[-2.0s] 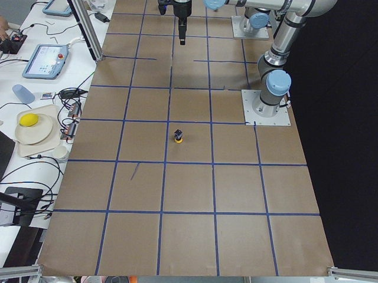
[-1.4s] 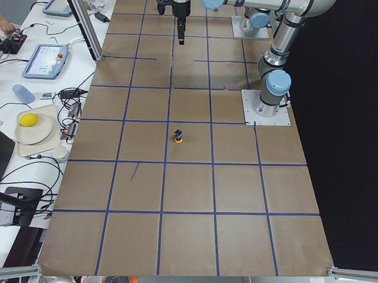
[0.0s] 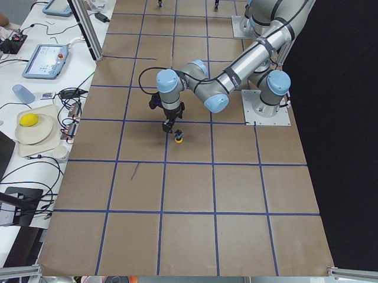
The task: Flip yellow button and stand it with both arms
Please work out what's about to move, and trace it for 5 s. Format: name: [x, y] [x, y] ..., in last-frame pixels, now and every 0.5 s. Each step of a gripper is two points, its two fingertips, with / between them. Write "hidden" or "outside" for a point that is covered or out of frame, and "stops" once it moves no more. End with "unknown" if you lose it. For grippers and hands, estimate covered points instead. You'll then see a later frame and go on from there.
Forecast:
yellow push button with black body: [178, 136] [178, 136] [178, 136] [176, 136] [175, 114] [173, 77] [171, 52] hidden hidden hidden hidden
robot's left gripper: [172, 134]/[181, 120] [174, 139]/[183, 127] [174, 140]/[182, 129] [176, 138]/[180, 133] [172, 126]/[177, 121] [170, 85]/[174, 78] [171, 42]/[173, 34] [178, 11]/[179, 2] outside stops

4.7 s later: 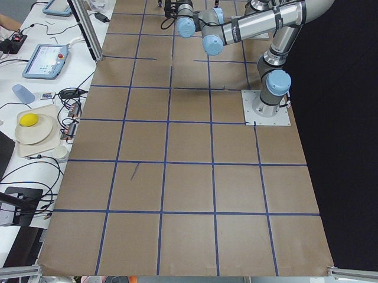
robot's left gripper: outside outside outside outside outside outside [183, 0]/outside [183, 9]/outside [179, 32]/[180, 14] [176, 51]/[178, 36] [171, 49]/[175, 38]

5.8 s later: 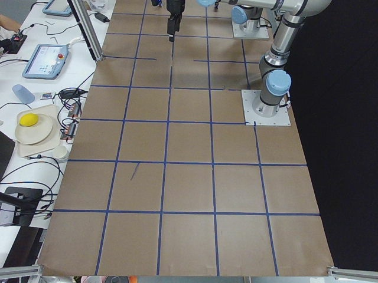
robot's left gripper: [172, 42]/[176, 33] [171, 38]/[174, 28] [173, 37]/[174, 25] stops
robot's right gripper: outside outside outside [187, 0]/outside [188, 2]/[183, 0] [188, 3]/[183, 1] outside outside outside outside outside

